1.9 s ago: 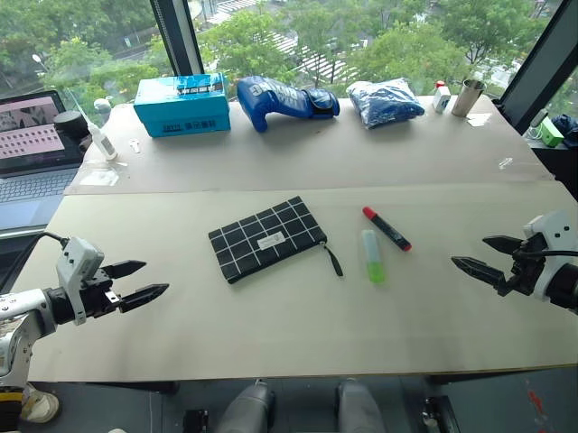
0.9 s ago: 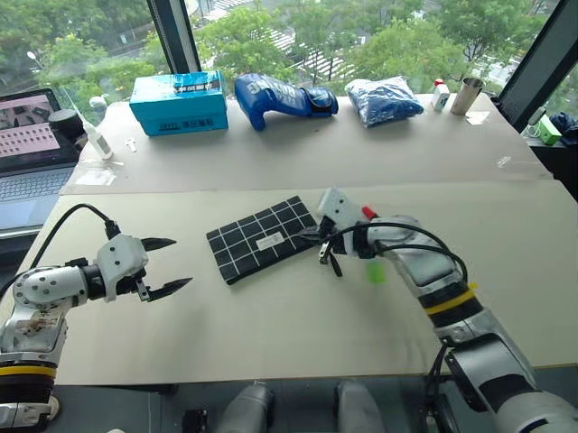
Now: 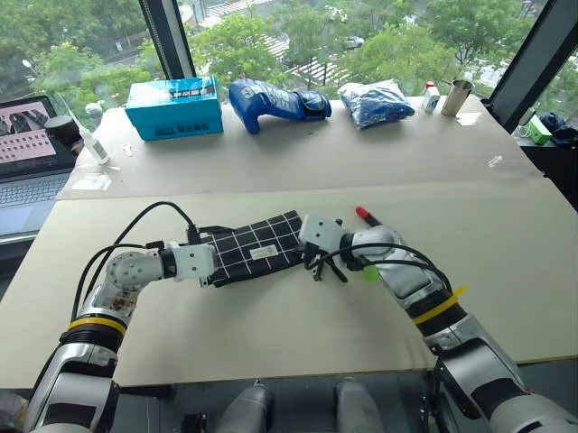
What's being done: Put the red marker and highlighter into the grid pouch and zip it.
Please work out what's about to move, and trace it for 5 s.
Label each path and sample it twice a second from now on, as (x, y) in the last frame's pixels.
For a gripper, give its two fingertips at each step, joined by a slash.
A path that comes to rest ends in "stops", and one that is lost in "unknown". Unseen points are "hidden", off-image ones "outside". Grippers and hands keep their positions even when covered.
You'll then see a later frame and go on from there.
black grid pouch: (257, 249) (256, 246) (258, 247) (264, 243) (266, 241) (266, 240) stops
left gripper: (236, 229)/(237, 273) (247, 262)/(248, 267) (246, 266)/(247, 270) (247, 259)/(249, 263) (247, 255)/(249, 259) (247, 254)/(249, 257) (247, 251)/(249, 254) stops
right gripper: (296, 248)/(294, 251) (297, 250)/(295, 253) (341, 187)/(316, 205) (330, 230)/(310, 253) (331, 243)/(314, 268) (349, 232)/(332, 256) (339, 236)/(322, 261) (340, 231)/(323, 255) (325, 237)/(312, 252) (305, 249)/(302, 252) (274, 263)/(272, 265)

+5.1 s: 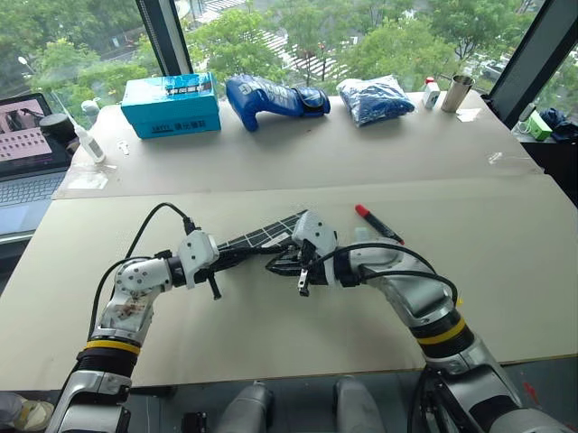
red-capped black marker: (380, 226) (380, 226) (380, 226) (380, 226) (380, 226) (382, 225) (388, 219) (350, 237) (354, 225) hidden hidden
right gripper: (268, 265)/(266, 268) (251, 268)/(248, 271) (258, 257)/(251, 280) (328, 233)/(315, 251) (387, 215)/(370, 227) (391, 224)/(378, 234) (390, 223)/(386, 226) (365, 235)/(361, 246) (368, 222)/(363, 233) (283, 236)/(282, 244) (277, 239)/(275, 251)

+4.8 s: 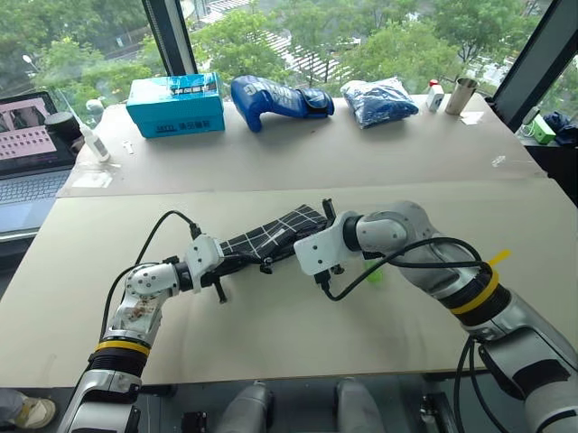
green highlighter: (369, 255) (369, 255) (369, 255) (369, 255) (369, 255) (371, 253) (365, 210) (348, 211) hidden hidden hidden
right gripper: (276, 245)/(276, 252) (278, 228)/(274, 251) (328, 229)/(317, 250) (378, 230)/(361, 249) (375, 241)/(357, 259) (372, 246)/(360, 257) (363, 205)/(355, 216) (346, 206)/(344, 218) (320, 232)/(321, 243) (288, 244)/(289, 253) (280, 237)/(279, 251)

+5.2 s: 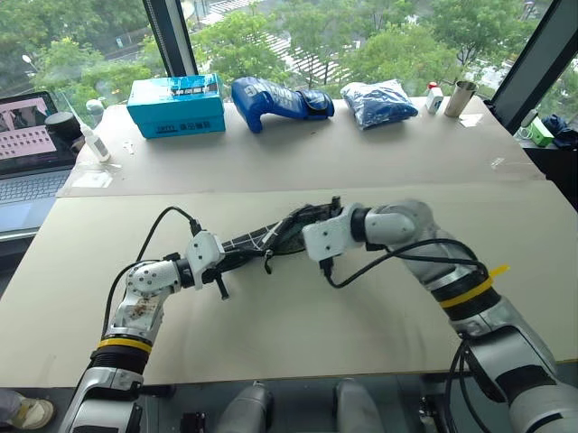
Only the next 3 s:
black grid pouch: (276, 235) (277, 237) (278, 236) (281, 238) (284, 239) (290, 242) (294, 241)
left gripper: (257, 251)/(259, 254) (257, 253)/(259, 256) (258, 250)/(260, 253) (260, 250)/(261, 254) (261, 251)/(263, 255) (265, 252)/(266, 255) (269, 248)/(270, 252)
right gripper: (283, 228)/(281, 247) (350, 251)/(341, 272) (269, 259)/(260, 280) (297, 253)/(289, 268) (335, 247)/(330, 256) (369, 244)/(367, 248) (384, 228)/(373, 244)

